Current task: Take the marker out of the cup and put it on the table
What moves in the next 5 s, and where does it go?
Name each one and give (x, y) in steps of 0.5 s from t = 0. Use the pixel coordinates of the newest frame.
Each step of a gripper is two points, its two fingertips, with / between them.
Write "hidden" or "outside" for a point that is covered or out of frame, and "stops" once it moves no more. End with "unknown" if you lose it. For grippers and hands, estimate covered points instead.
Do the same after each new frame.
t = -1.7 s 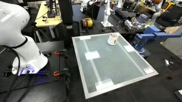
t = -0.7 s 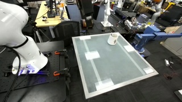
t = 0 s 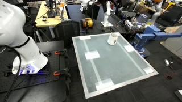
gripper: (119, 15)/(107, 12) (124, 13)/(111, 11) (122, 13)/(110, 12) (121, 13)/(110, 13) (121, 13)/(110, 13) (122, 14)/(112, 16) (121, 21)/(113, 23) (119, 25)/(113, 28) (117, 29)/(111, 31) (116, 30)/(111, 32) (116, 32)/(112, 34)

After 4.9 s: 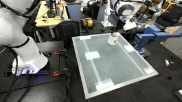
green-capped marker: (112, 38) (112, 38) (112, 38) (112, 38) (112, 38) (112, 38) (112, 38) (113, 38) (114, 37) (114, 36) (114, 35)
gripper: (116, 32)/(112, 33) (117, 32)/(111, 33) (117, 32)/(111, 34) (116, 34)/(111, 36) (115, 35)/(113, 36) (114, 35)/(111, 36) (113, 36)/(112, 37) (114, 36)/(113, 36) (117, 31)/(116, 31) (119, 25)/(118, 25) (117, 26)/(116, 27)

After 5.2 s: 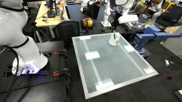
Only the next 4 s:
green-capped marker: (114, 34) (107, 42) (100, 48) (96, 52) stops
gripper: (115, 29)/(113, 29) (107, 37)/(106, 37) (103, 44)/(102, 44) (99, 50)/(98, 49) (100, 51)/(98, 49) (104, 51)/(98, 46) (108, 46)/(101, 40) (110, 42)/(101, 37) (110, 41)/(101, 37)

